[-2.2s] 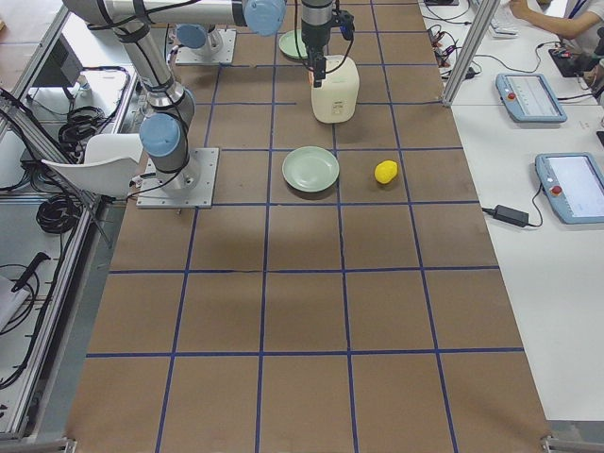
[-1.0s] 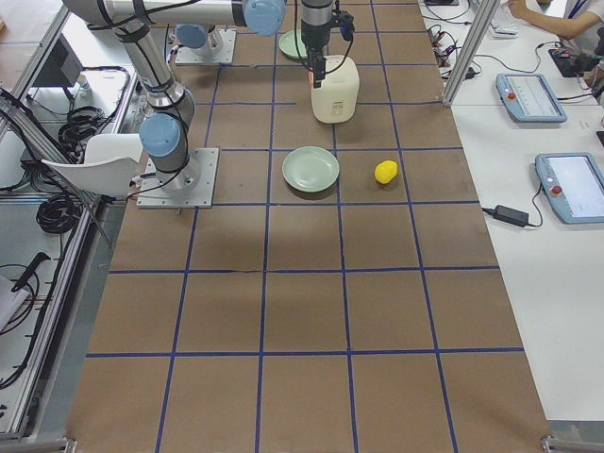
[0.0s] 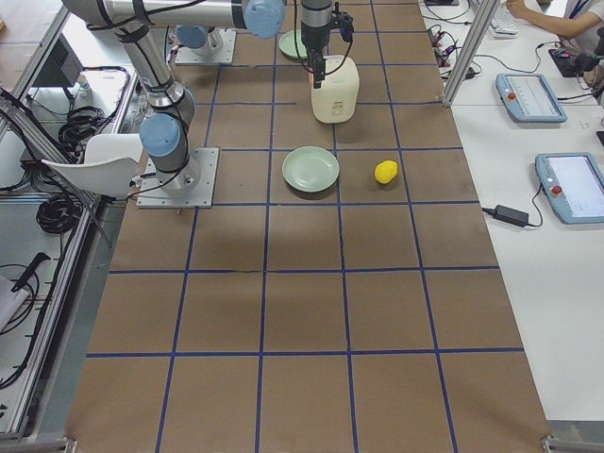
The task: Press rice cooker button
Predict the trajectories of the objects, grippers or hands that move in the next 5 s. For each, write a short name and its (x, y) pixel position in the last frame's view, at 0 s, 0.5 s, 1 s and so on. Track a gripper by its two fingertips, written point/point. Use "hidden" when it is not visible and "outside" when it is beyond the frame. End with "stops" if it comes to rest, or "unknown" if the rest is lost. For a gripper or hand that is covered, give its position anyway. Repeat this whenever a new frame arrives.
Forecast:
robot's right gripper: (312, 69)/(317, 88) (313, 68)/(319, 87) (317, 67)/(323, 86) (318, 67)/(324, 86) (319, 72)/(325, 92) (323, 71)/(328, 91) (314, 77)/(319, 95) (317, 76)/(322, 94) (325, 74)/(328, 84) (333, 75)/(333, 76) (339, 76)/(339, 76)

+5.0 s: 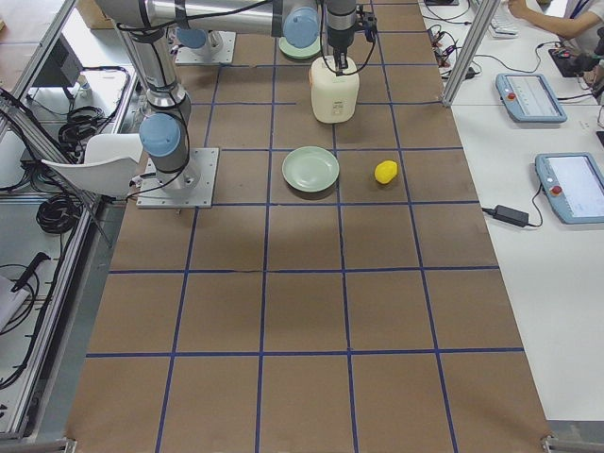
cream rice cooker lid: (335, 71) (335, 71) (335, 71) (335, 71) (335, 71) (335, 71) (335, 71) (335, 71) (335, 69) (335, 67) (334, 57)
robot's right gripper: (339, 75)/(339, 76) (341, 75)/(341, 76) (341, 76)/(341, 76) (339, 76)/(339, 76) (338, 79)/(338, 79) (337, 79)/(337, 79) (336, 79)/(337, 79) (336, 82)/(336, 82) (337, 81)/(337, 81) (336, 69)/(337, 70) (340, 50)/(344, 62)

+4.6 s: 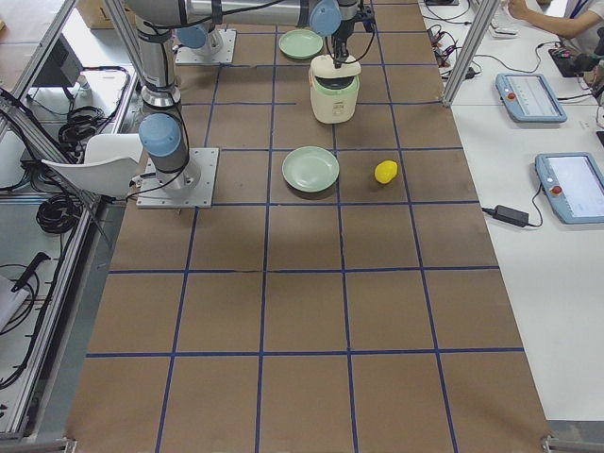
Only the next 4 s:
cream rice cooker lid: (335, 66) (334, 55) (333, 43) stops
robot's right gripper: (336, 66)/(337, 68) (343, 45)/(348, 61) (354, 47)/(360, 66) (353, 54)/(360, 73) (339, 57)/(346, 77) (334, 56)/(342, 75) (330, 59)/(338, 78) (325, 61)/(332, 80) (325, 61)/(332, 80)

